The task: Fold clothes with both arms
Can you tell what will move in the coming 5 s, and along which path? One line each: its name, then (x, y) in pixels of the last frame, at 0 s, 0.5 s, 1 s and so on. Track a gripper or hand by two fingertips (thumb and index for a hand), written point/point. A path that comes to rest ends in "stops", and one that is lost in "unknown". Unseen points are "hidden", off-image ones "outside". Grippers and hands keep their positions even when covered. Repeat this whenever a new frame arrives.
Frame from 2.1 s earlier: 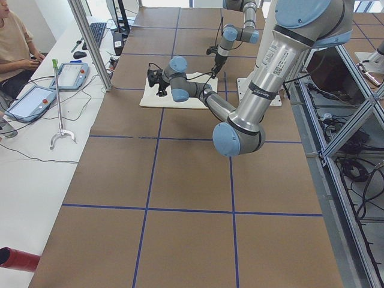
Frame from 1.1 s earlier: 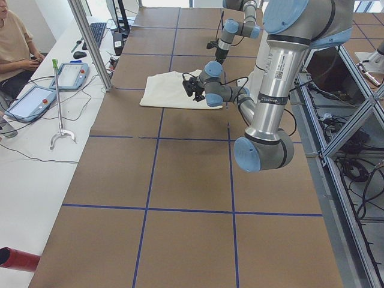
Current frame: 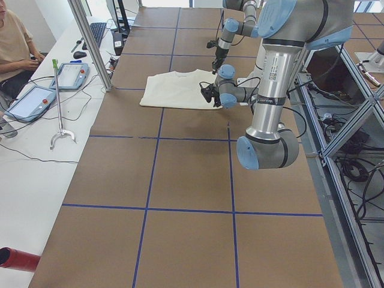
cream shirt: (181, 91) (181, 91) (181, 91) (181, 91) (188, 88) (189, 88) (185, 90) (181, 91) (180, 91) stops
robot's left gripper: (214, 106)/(210, 99) (218, 109)/(214, 102) (219, 109)/(215, 104) (218, 105)/(218, 104) (223, 94)/(223, 94) (225, 82)/(225, 81) (197, 84)/(196, 84) (176, 90)/(176, 90) (170, 93)/(170, 92) (170, 88)/(169, 84) (172, 99)/(172, 99)
robot's right gripper: (214, 75)/(214, 75) (214, 75)/(214, 75) (214, 75)/(214, 75) (214, 74)/(214, 74) (216, 69)/(216, 69) (216, 58)/(216, 58) (193, 61)/(193, 60) (183, 67)/(183, 67) (178, 72)/(178, 72) stops

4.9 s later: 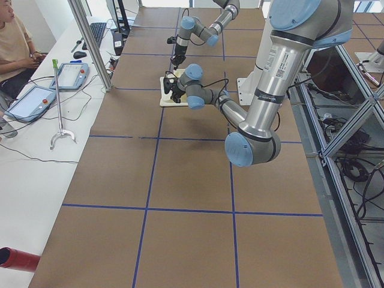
hand on the left: (36, 59)/(40, 62) (36, 63)/(40, 65) (36, 66)/(40, 67) (33, 72)/(36, 74) (29, 77)/(32, 80) stops
robot's left gripper: (172, 98)/(172, 98) (175, 100)/(175, 100) (183, 97)/(183, 97) (193, 95)/(193, 95) (206, 92)/(206, 92) (212, 91)/(212, 91) stops
robot's right gripper: (175, 71)/(176, 71) (175, 70)/(175, 70) (172, 71)/(173, 71) (171, 72)/(172, 72) (171, 72)/(172, 72) (166, 68)/(169, 68) (168, 69)/(174, 67) (183, 74)/(183, 74) (178, 76)/(178, 76) (166, 77)/(166, 77) (164, 72)/(164, 72)

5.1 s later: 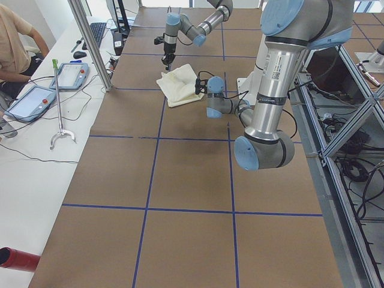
hand on the left: (29, 77)/(32, 80) (29, 77)/(32, 80) (29, 77)/(32, 80) (29, 77)/(32, 80) (30, 76)/(33, 78) (31, 75)/(34, 77) (32, 73)/(35, 76) (33, 72)/(36, 75) (34, 71)/(37, 73) stops
robot's left gripper: (211, 90)/(211, 90) (210, 90)/(210, 89) (210, 89)/(210, 89) (210, 89)/(210, 89) (210, 90)/(210, 90) (207, 90)/(207, 90) (191, 91)/(191, 91) (186, 86)/(186, 86) (194, 88)/(194, 88) (198, 94)/(198, 94) (199, 96)/(199, 96)
robot's right gripper: (167, 71)/(167, 71) (183, 74)/(183, 74) (180, 77)/(180, 77) (176, 77)/(176, 77) (167, 79)/(167, 79) (155, 74)/(155, 74) (150, 59)/(150, 59) (157, 49)/(157, 49) (161, 47)/(161, 47) stops

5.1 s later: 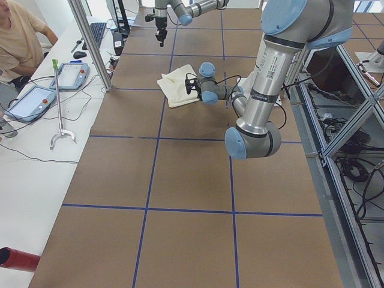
hand on the left: (34, 69)/(37, 71) (29, 48)/(31, 47) (24, 27)/(26, 22) (22, 17)/(23, 12) (21, 18)/(22, 13) (23, 29)/(24, 26) (31, 60)/(34, 61) (34, 70)/(37, 72) (39, 62)/(42, 65) (47, 50)/(51, 53) (55, 40)/(59, 43)
hand on the right: outside outside outside outside outside outside outside (43, 43)/(47, 47) (56, 39)/(61, 41) (79, 31)/(85, 31) (99, 23)/(106, 22)
robot's left gripper: (199, 97)/(199, 97) (190, 104)/(190, 104) (174, 127)/(174, 127) (157, 154)/(157, 154) (171, 182)/(176, 170) (182, 186)/(188, 166) (183, 183)/(189, 164) (180, 180)/(187, 161) (177, 178)/(185, 159) (176, 174)/(185, 156) (176, 172)/(185, 154)
robot's right gripper: (162, 48)/(162, 48) (168, 40)/(168, 40) (177, 24)/(177, 24) (183, 9)/(183, 9) (187, 9)/(188, 5) (188, 10)/(189, 5) stops

